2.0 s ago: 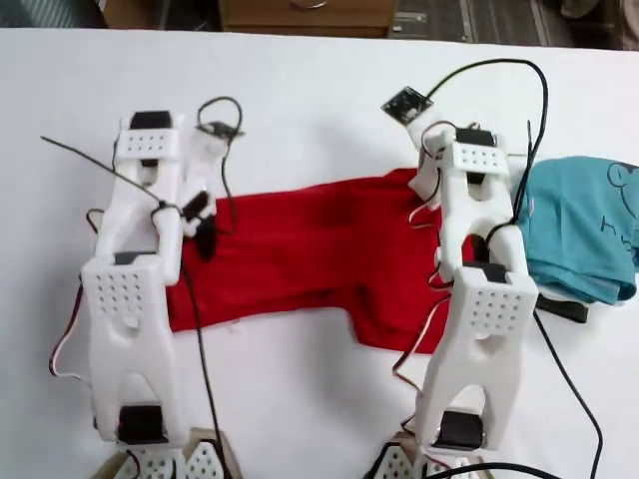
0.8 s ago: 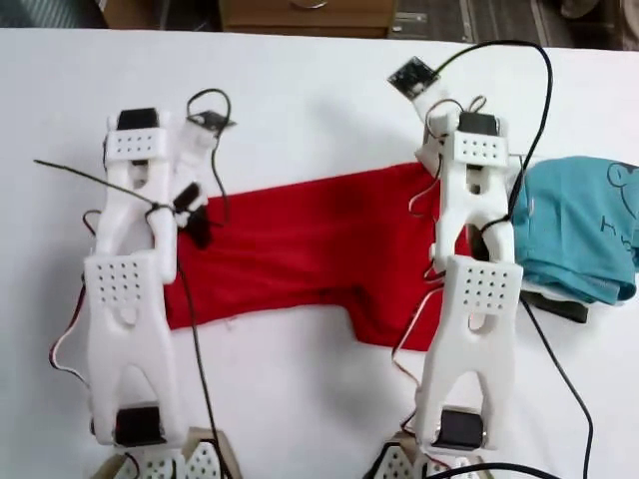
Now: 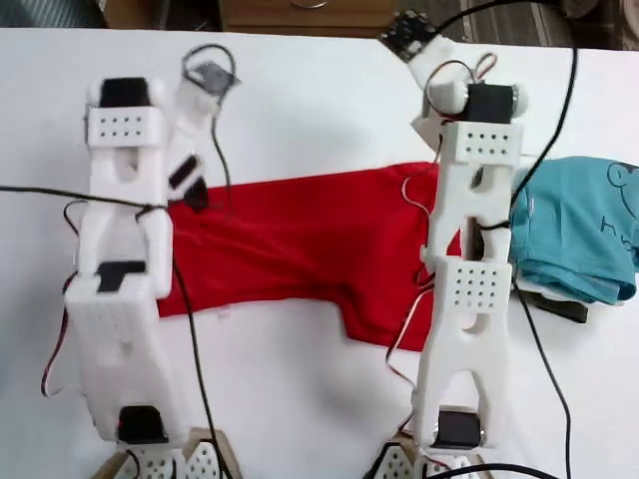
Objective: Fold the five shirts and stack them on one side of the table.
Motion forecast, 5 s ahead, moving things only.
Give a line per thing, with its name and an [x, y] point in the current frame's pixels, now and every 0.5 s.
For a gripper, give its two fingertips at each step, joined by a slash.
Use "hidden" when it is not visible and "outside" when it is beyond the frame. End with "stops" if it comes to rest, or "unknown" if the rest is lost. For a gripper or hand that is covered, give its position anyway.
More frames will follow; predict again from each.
left gripper: [201, 212]/[190, 213] [200, 282]/[191, 279] [204, 297]/[194, 292] [201, 270]/[191, 267] [198, 296]/[189, 292] [173, 304]/[164, 301] [164, 308]/[155, 305] [165, 281]/[155, 279] [185, 244]/[175, 242] [191, 258]/[182, 255] [193, 260]/[184, 257]
right gripper: [434, 157]/[449, 150] [455, 171]/[469, 164] [435, 274]/[446, 267] [426, 314]/[439, 307] [422, 316]/[435, 309] [422, 316]/[435, 309] [422, 316]/[435, 309] [405, 327]/[419, 317] [379, 346]/[393, 329] [379, 356]/[393, 332] [394, 361]/[405, 334]

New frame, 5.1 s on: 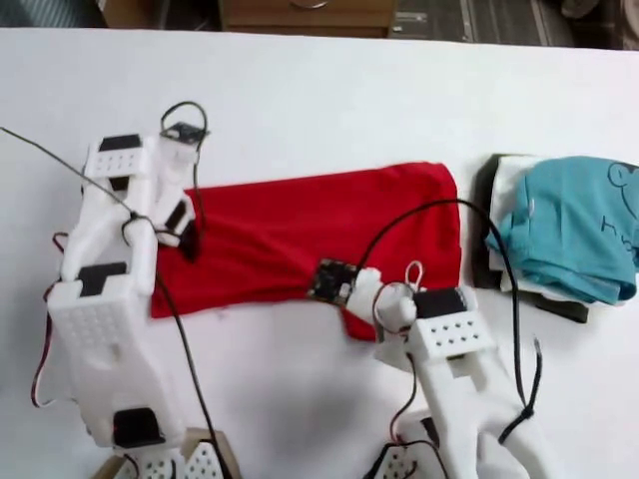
red shirt: [315, 247] [315, 247] [313, 246] [310, 242] [302, 236] stops
right gripper: [397, 362]/[408, 334] [404, 349]/[412, 326] [406, 326]/[410, 318] [406, 304]/[410, 296] [401, 256]/[405, 249] [383, 235]/[389, 221] [389, 226]/[396, 209] [386, 223]/[394, 205] [353, 241]/[359, 229] [350, 237]/[356, 225] [400, 230]/[408, 219]

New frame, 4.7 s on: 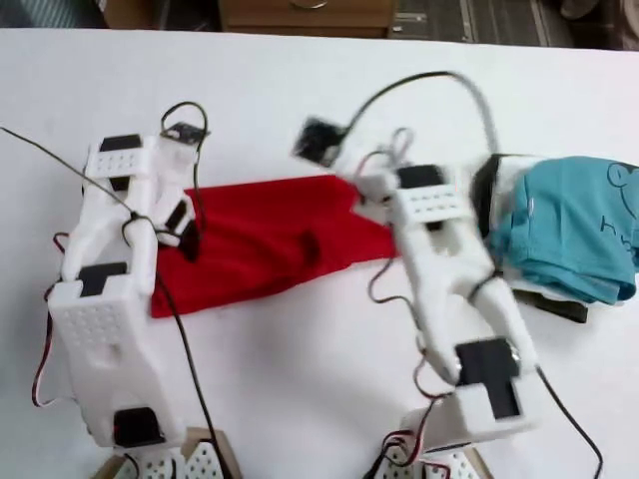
red shirt: [300, 234] [300, 234] [300, 234] [300, 234] [300, 234] [298, 233] [293, 233] [283, 233] [260, 234] [264, 232] [296, 227]
left gripper: [193, 260]/[184, 257] [193, 260]/[184, 257] [193, 260]/[184, 257] [193, 248]/[183, 246] [177, 233]/[164, 233] [157, 238]/[141, 238] [158, 246]/[147, 246] [151, 252]/[144, 251] [128, 245]/[122, 244] [176, 223]/[170, 222] [291, 205]/[285, 202]
right gripper: [375, 219]/[382, 207] [417, 238]/[425, 228] [444, 245]/[452, 237] [449, 234]/[457, 226] [445, 236]/[455, 228] [437, 248]/[447, 240] [437, 248]/[447, 240] [437, 249]/[447, 241] [444, 245]/[455, 239] [474, 246]/[485, 244] [509, 253]/[520, 254]

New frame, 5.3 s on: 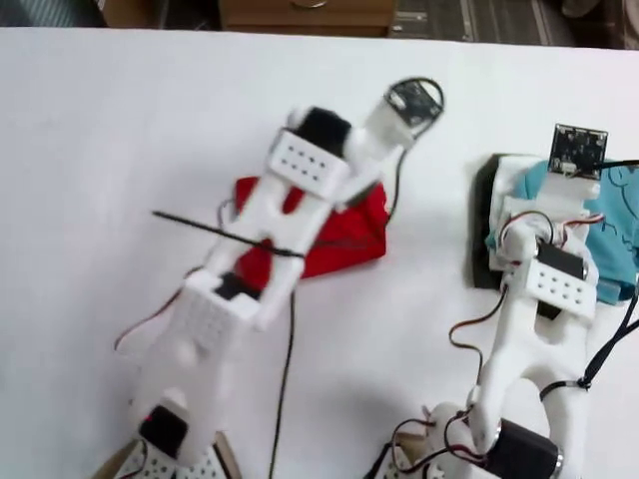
left gripper: [340, 208]/[334, 204] [339, 197]/[333, 193] [338, 186]/[331, 183] [332, 210]/[325, 206] [326, 242]/[319, 237] [318, 225]/[311, 220] [349, 229]/[341, 222] [339, 219]/[329, 213] [315, 204]/[300, 198] [305, 201]/[292, 196] [299, 202]/[288, 197]

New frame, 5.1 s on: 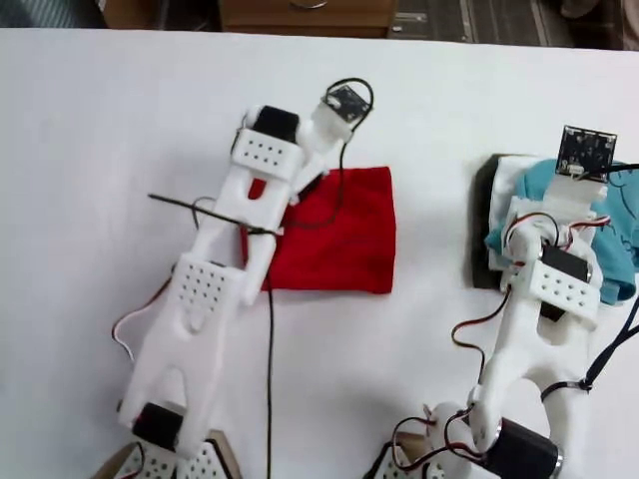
left gripper: [298, 203]/[288, 198] [326, 225]/[317, 219] [354, 248]/[346, 240] [368, 261]/[359, 253] [386, 250]/[372, 242] [283, 210]/[267, 204] [263, 202]/[244, 197] [259, 192]/[251, 189] [258, 198]/[251, 195] [256, 194]/[248, 191] [240, 178]/[223, 175]
right gripper: [513, 254]/[524, 255] [519, 257]/[530, 258] [525, 258]/[536, 260] [525, 258]/[536, 260] [525, 258]/[536, 260] [507, 255]/[518, 256] [490, 252]/[502, 253] [409, 209]/[427, 202] [370, 202]/[390, 192] [371, 193]/[381, 188] [371, 174]/[389, 164]

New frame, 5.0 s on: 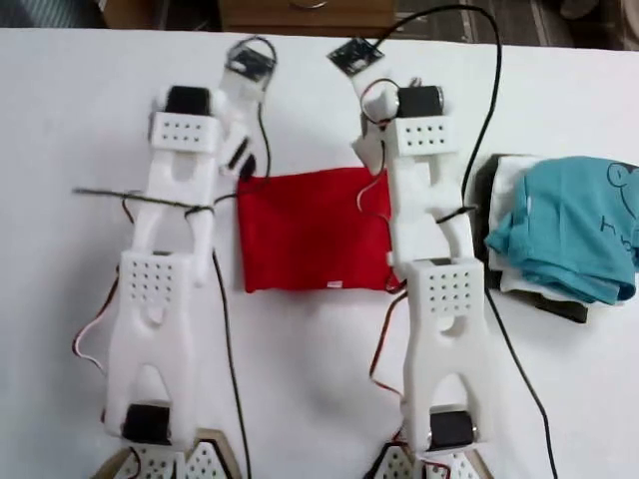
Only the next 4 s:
red shirt: [316, 231] [316, 231] [316, 231] [316, 230] [316, 230] [317, 230] [319, 233] [321, 242] [324, 257]
left gripper: [247, 180]/[230, 177] [159, 165]/[145, 167] [115, 171]/[104, 173] [114, 172]/[103, 174] [114, 172]/[103, 174] [107, 173]/[96, 175] stops
right gripper: [372, 174]/[390, 165] [341, 181]/[355, 163] [315, 201]/[318, 171] [319, 202]/[318, 177] [319, 196]/[318, 177] [313, 194]/[312, 180] [308, 202]/[307, 192] [307, 210]/[306, 202] [305, 222]/[304, 214]

